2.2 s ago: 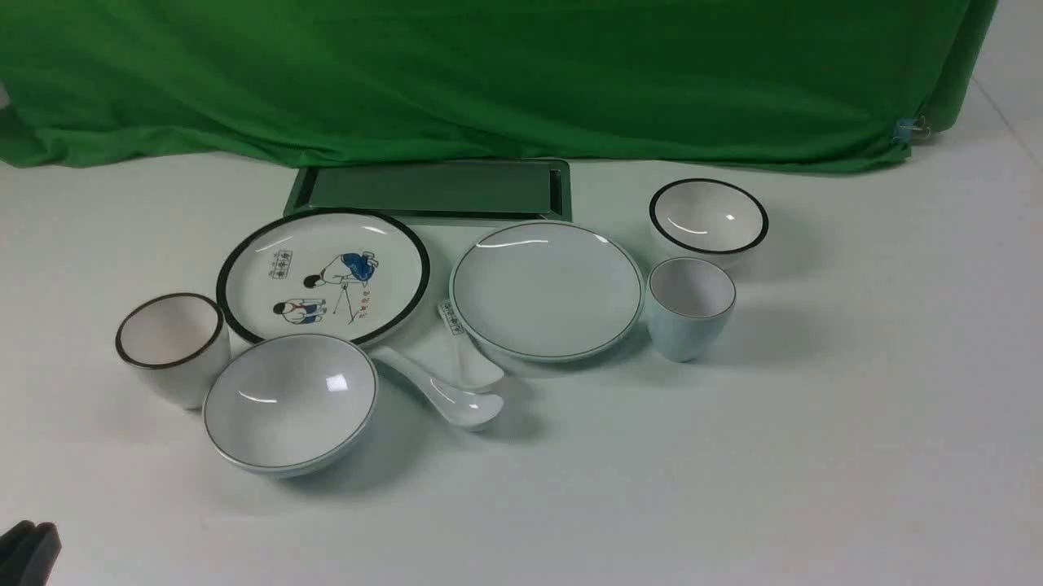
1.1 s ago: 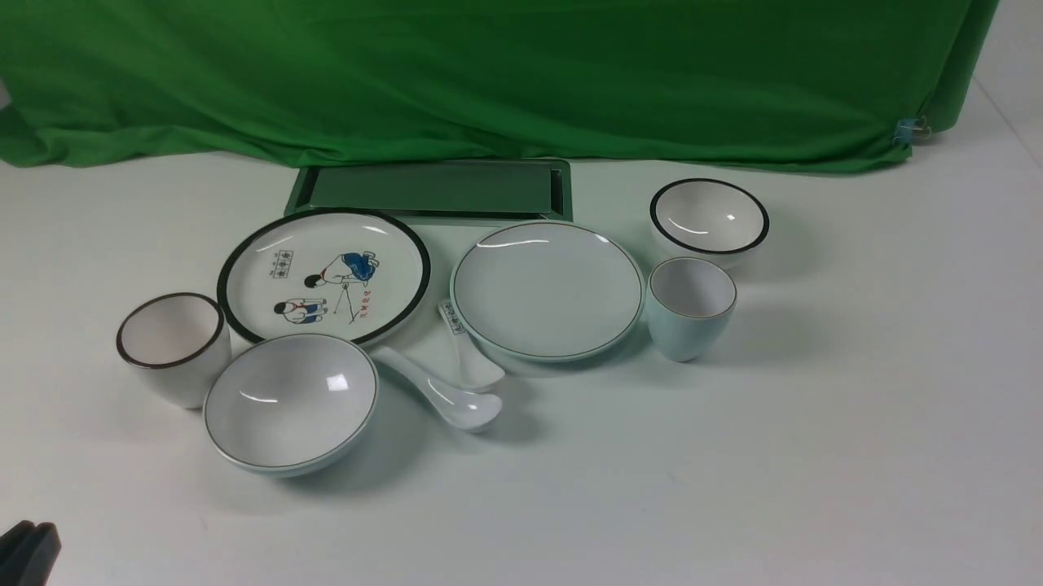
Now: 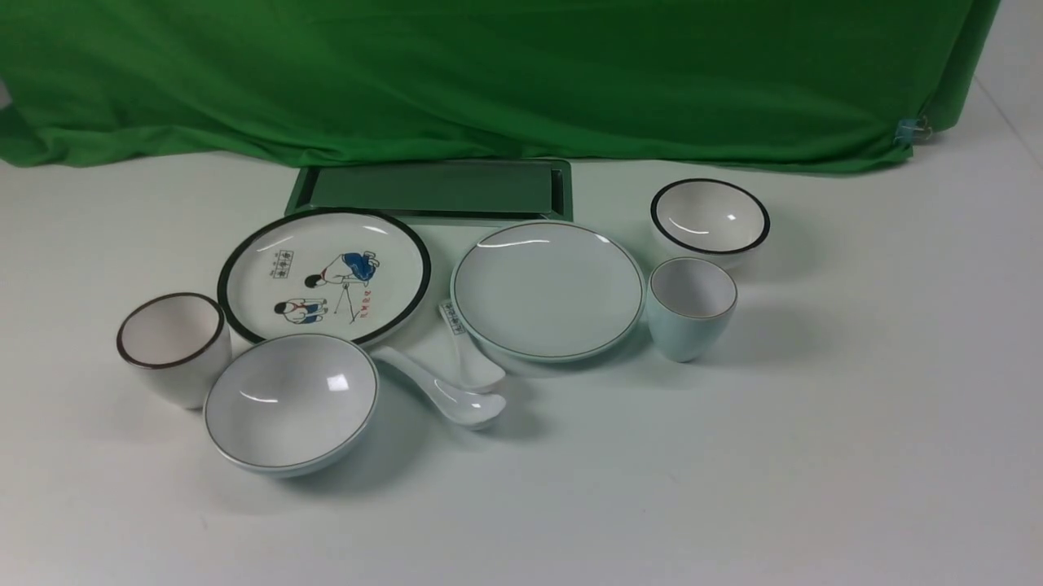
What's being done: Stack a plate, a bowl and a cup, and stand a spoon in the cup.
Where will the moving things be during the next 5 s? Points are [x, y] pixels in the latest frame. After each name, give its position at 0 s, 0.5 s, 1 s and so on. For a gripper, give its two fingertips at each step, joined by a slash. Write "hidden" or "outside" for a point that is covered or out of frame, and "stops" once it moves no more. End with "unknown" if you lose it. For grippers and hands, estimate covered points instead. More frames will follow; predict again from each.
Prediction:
pale blue bowl: [290, 405] [290, 405] [301, 407] [327, 410] [432, 349] [556, 272] [557, 283] stops
pale blue cup: [691, 308] [691, 308] [691, 308] [691, 308] [691, 308] [691, 308] [691, 308] [691, 308] [592, 242] [555, 259] [555, 266]
robot's left gripper: outside [121, 296]/[125, 296] [192, 425]/[260, 422] [253, 423]/[261, 422] [409, 234]/[412, 234] [509, 259]/[511, 260] [469, 250]/[515, 260] [379, 77]/[402, 84] [198, 417]/[198, 417] [209, 455]/[209, 455] [211, 447]/[211, 447]
robot's right gripper: outside [1038, 377]/[1041, 377] [837, 416]/[840, 414] [835, 414]/[837, 413] [833, 420]/[837, 418] [796, 378]/[840, 360] [710, 245]/[764, 227] [705, 300]/[726, 290] [617, 188]/[624, 182] [572, 243]/[580, 237] [516, 204]/[560, 170]

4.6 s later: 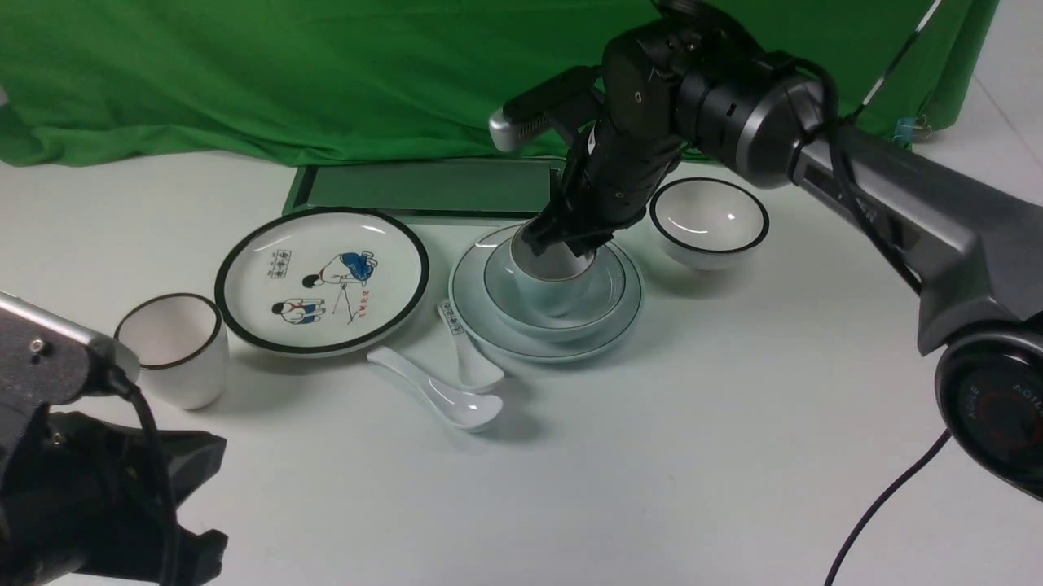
plain white spoon: [442, 391] [442, 391] [442, 376] [443, 362] [458, 268] [493, 139] [519, 177] [526, 199] [536, 221] stops
robot's left gripper: [210, 450]/[210, 450] [212, 438]/[212, 438] [213, 431]/[213, 431] [214, 430]/[214, 430] [214, 431]/[214, 431] [214, 431]/[214, 431] [213, 418]/[213, 418] [213, 421]/[213, 421] [111, 362]/[111, 362] [36, 373]/[36, 373] [22, 363]/[22, 363]
robot's right gripper: [569, 243]/[583, 234] [452, 240]/[495, 203] [374, 376]/[408, 335] [397, 391]/[408, 377] [411, 200]/[425, 186] [477, 92]/[494, 83] [492, 144]/[510, 136] [501, 163]/[532, 145] [601, 38]/[604, 34] outside [1016, 507]/[1018, 504]

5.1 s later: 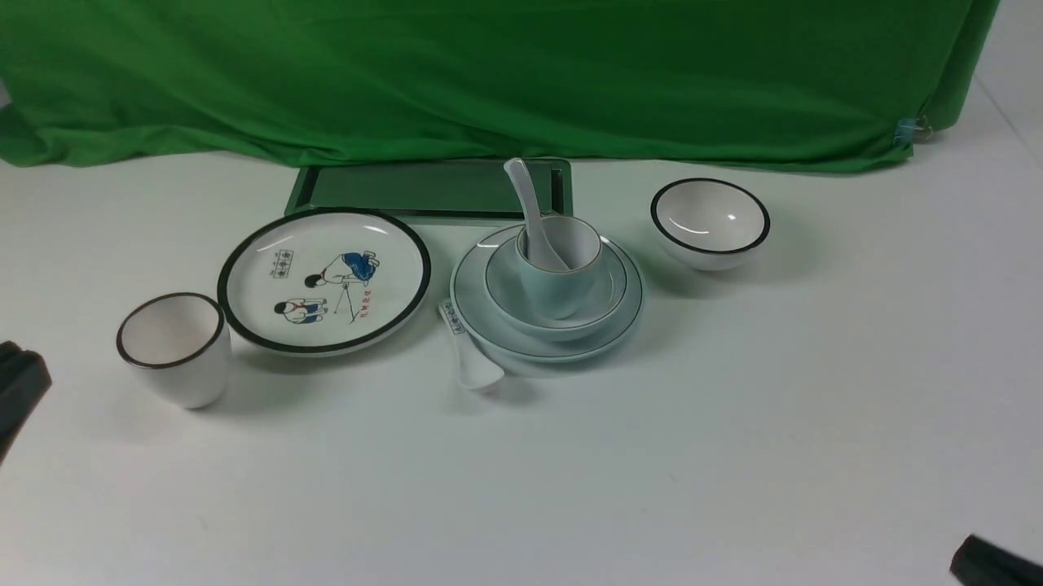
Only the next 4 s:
robot's left gripper: [22, 363]/[22, 363] [21, 363]/[21, 363] [21, 362]/[21, 362] [21, 362]/[21, 362] [14, 372]/[14, 372] [56, 519]/[56, 519] [66, 542]/[66, 542] [53, 538]/[53, 538] [48, 536]/[48, 536]
robot's right gripper: [977, 551]/[980, 548] [1041, 567]/outside outside outside outside outside stops

